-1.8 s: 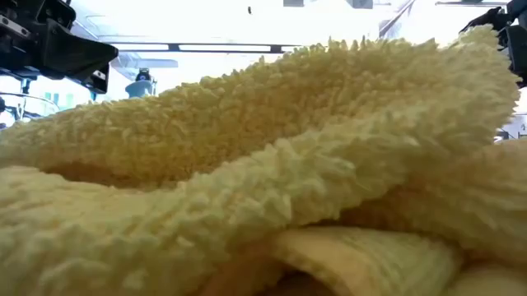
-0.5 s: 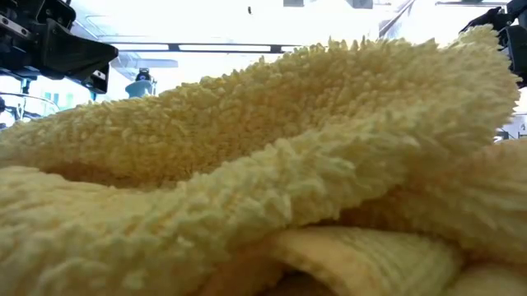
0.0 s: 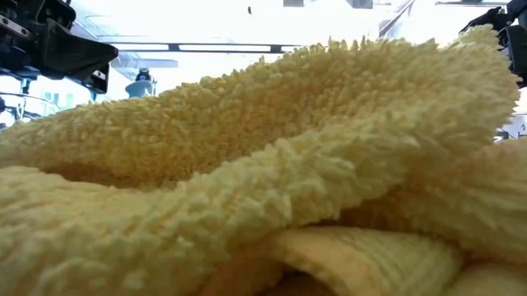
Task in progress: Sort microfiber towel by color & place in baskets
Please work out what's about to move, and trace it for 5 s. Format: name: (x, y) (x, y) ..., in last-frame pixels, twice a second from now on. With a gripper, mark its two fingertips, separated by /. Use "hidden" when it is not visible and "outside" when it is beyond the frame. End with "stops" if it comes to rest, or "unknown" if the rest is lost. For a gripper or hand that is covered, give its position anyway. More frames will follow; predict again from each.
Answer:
robot's left gripper: (116, 53)/(116, 53) (116, 53)/(116, 53) (116, 48)/(116, 48) (126, 33)/(126, 33) (162, 35)/(162, 35) outside (284, 33)/(290, 30) (279, 120)/(289, 120) (271, 154)/(278, 154) (271, 98)/(271, 98) outside

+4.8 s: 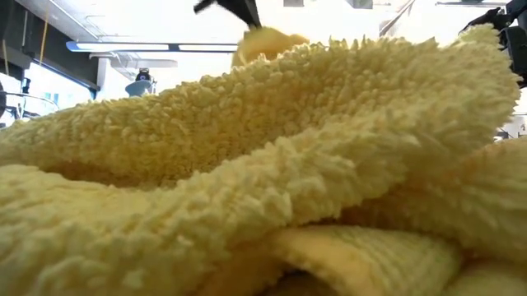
yellow microfiber towel: (269, 89) (184, 73) (98, 57) (45, 111) hidden hidden hidden hidden hidden hidden hidden
robot's left gripper: (254, 24)/(254, 24) outside outside (37, 69)/(37, 69) (52, 133)/(52, 133) (54, 153)/(43, 155) (49, 155)/(32, 157) (76, 102)/(68, 98) (152, 49)/(156, 35) (206, 81)/(217, 70) (229, 87)/(236, 78)
robot's right gripper: (409, 98)/(409, 98) (409, 98)/(409, 98) (409, 98)/(409, 98) (409, 98)/(409, 98) (409, 98)/(409, 98) (409, 98)/(409, 98) (409, 98)/(409, 98) (409, 98)/(409, 98) (409, 98)/(409, 98) (407, 96)/(407, 96) (391, 43)/(391, 43)

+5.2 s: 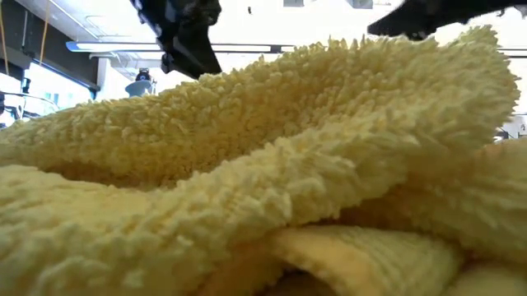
robot's left gripper: (214, 83)/(219, 75) (167, 51)/(166, 40) (144, 24)/(140, 12) (137, 26)/(132, 13) (137, 28)/(133, 15) (138, 29)/(135, 16) (140, 31)/(138, 20) (149, 21)/(148, 9) (157, 30)/(157, 19) (162, 40)/(163, 30) (167, 40)/(169, 30)
robot's right gripper: (361, 43)/(361, 43) (298, 88)/(299, 88) (267, 137)/(276, 135) (283, 191)/(289, 186) (285, 170)/(285, 170) (295, 107)/(295, 107) (375, 68)/(375, 68) (429, 107)/(429, 107) (431, 149)/(431, 149) (427, 174)/(427, 173) (428, 148)/(428, 145)

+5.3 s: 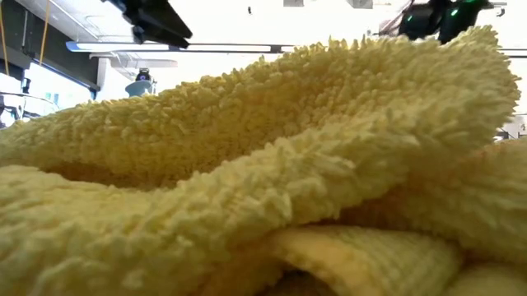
yellow microfiber towel: hidden hidden hidden hidden hidden (156, 68) (114, 68) (94, 88) (74, 109) (63, 114) (55, 116)
robot's left gripper: (190, 45)/(193, 36) (239, 66)/(239, 61) (231, 109)/(225, 105) (203, 157)/(201, 159) (208, 71)/(208, 71) outside outside outside (74, 76)/(74, 76) (78, 79)/(78, 79) (14, 56)/(14, 56)
robot's right gripper: (430, 120)/(433, 119) (425, 93)/(430, 96) (426, 93)/(430, 95) (425, 92)/(428, 95) (409, 76)/(412, 84) (385, 62)/(388, 72) (349, 77)/(355, 86) (317, 85)/(324, 95) (311, 82)/(318, 92) stops

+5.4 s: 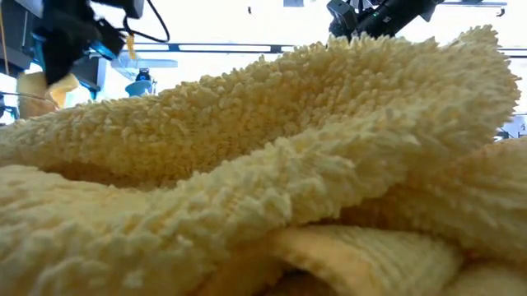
yellow microfiber towel: (48, 117) hidden hidden hidden hidden (66, 133) (65, 133) (66, 133) (67, 133) (68, 133) hidden
robot's left gripper: (56, 96)/(56, 96) (117, 113)/(117, 113) (88, 154)/(88, 154) (75, 163)/(84, 164) (83, 135)/(99, 136) (79, 120)/(96, 118) (60, 117)/(69, 110) (74, 120)/(73, 118) (79, 85)/(79, 79) (69, 138)/(81, 135) (81, 157)/(98, 155)

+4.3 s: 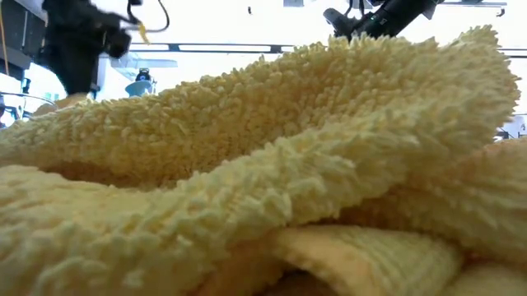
robot's left gripper: (75, 102)/(84, 96) (75, 166)/(91, 165) (95, 113)/(111, 109) (101, 85)/(108, 76) (106, 78)/(106, 69) (105, 51)/(104, 40) (104, 49)/(103, 37) (105, 50)/(107, 38) (108, 52)/(115, 40) (109, 53)/(117, 41) (110, 54)/(118, 43)
robot's right gripper: (314, 87)/(323, 96) (315, 88)/(323, 96) (317, 86)/(321, 94) (306, 91)/(307, 97) (284, 162)/(286, 162) (292, 220)/(296, 216) (300, 173)/(300, 173) (364, 103)/(364, 103) (426, 86)/(427, 86) (423, 142)/(423, 142) (418, 166)/(421, 166)

